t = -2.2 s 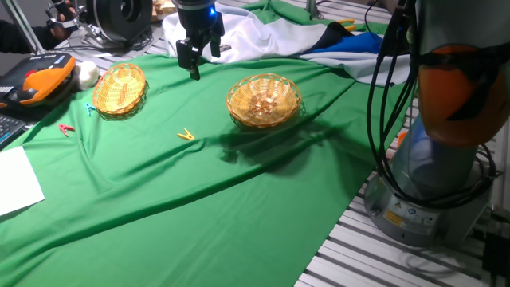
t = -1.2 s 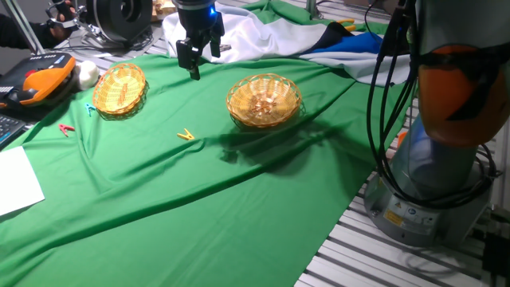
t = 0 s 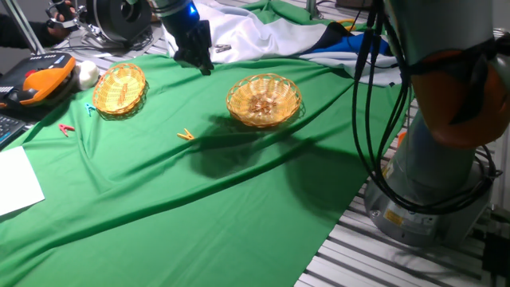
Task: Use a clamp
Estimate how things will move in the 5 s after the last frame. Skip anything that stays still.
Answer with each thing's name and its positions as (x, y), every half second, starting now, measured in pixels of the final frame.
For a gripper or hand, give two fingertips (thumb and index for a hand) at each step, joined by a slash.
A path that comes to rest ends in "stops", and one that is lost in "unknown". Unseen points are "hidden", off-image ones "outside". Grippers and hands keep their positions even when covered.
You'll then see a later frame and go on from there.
human hand on the left: (61, 17)/(73, 9) (59, 14)/(70, 8) (54, 10)/(67, 4) (48, 11)/(59, 3) (43, 14)/(51, 5) (36, 11)/(47, 4) (34, 11)/(46, 4) (38, 13)/(49, 5) (42, 19)/(51, 9) (42, 19)/(52, 10) (39, 15)/(49, 7)
gripper: (208, 73)/(210, 69) (208, 70)/(208, 70) (205, 66)/(205, 66) (205, 66)/(205, 66) (204, 67)/(204, 67) (183, 80)/(183, 80) (176, 85)/(176, 85) (177, 85)/(177, 85) (172, 94)/(177, 89) (167, 109)/(180, 98) (167, 110)/(180, 99)

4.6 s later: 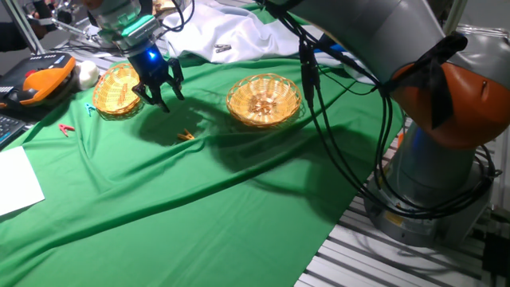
yellow clothespin: (186, 136) (186, 136) (186, 136) (186, 136) (186, 136) (186, 136) (187, 135) (187, 135) (187, 134) (186, 126) (185, 102)
gripper: (167, 110)/(180, 99) (166, 110)/(180, 99) (166, 111)/(180, 99) (167, 126)/(183, 114) (170, 135)/(188, 121) (173, 136)/(190, 123) (177, 136)/(190, 126) (178, 137)/(188, 129) (181, 136)/(186, 132) (178, 129)/(182, 125) (178, 105)/(181, 101)

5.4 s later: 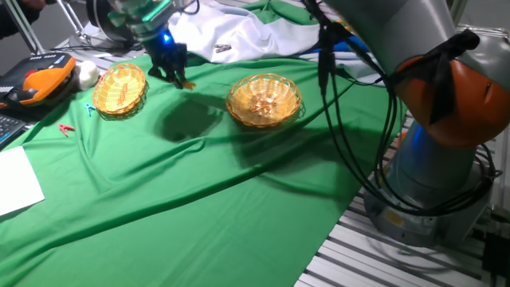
yellow clothespin: (187, 84) (191, 77) (191, 77) (194, 76) (199, 76) (204, 76) (207, 78) (208, 80) (210, 83) (212, 86) (214, 88)
gripper: (181, 87)/(184, 83) (184, 79)/(187, 75) (184, 79)/(187, 74) (184, 78)/(187, 74) (184, 78)/(188, 74) (197, 76)/(200, 71) (200, 78)/(203, 73) (202, 83)/(205, 78) (203, 84)/(206, 79) (206, 86)/(208, 81) (209, 89)/(212, 85)

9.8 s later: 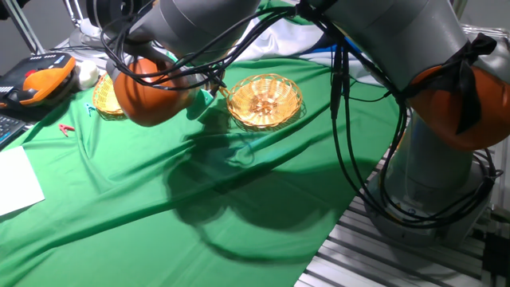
yellow clothespin: (224, 92) (225, 93) (225, 96) (226, 96) (226, 96) (225, 95) (224, 94) (224, 93) (223, 92) (222, 97) (213, 104)
round wicker basket: (265, 100) (265, 100) (265, 100) (262, 98) (259, 94) (259, 93) (259, 94) (260, 96) (261, 97) (263, 104) (254, 108)
human hand on the right: outside outside (294, 62)/(293, 81) (291, 69)/(291, 86) (288, 65)/(288, 81) (288, 62)/(288, 78) (289, 64)/(288, 79) (289, 66)/(289, 82) (290, 68)/(290, 84) (295, 76)/(292, 90) (296, 42)/(298, 53)
gripper: (215, 86)/(219, 83) (216, 87)/(220, 84) (218, 90)/(221, 86) (218, 90)/(221, 87) (218, 90)/(221, 86) (218, 90)/(221, 86) (217, 91)/(221, 86) (216, 91)/(222, 85) (211, 88)/(218, 81) (205, 93)/(211, 88) (203, 97)/(203, 97)

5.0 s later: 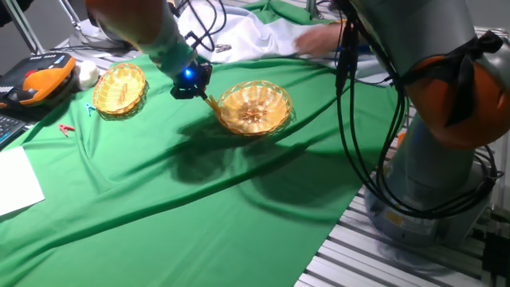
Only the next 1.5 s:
human hand on the right: (296, 42)/(298, 53) (331, 11)/(333, 24) (280, 63)/(280, 73) outside
gripper: (203, 97)/(203, 97) (202, 100)/(202, 100) (206, 112)/(206, 112) (213, 114)/(213, 114)

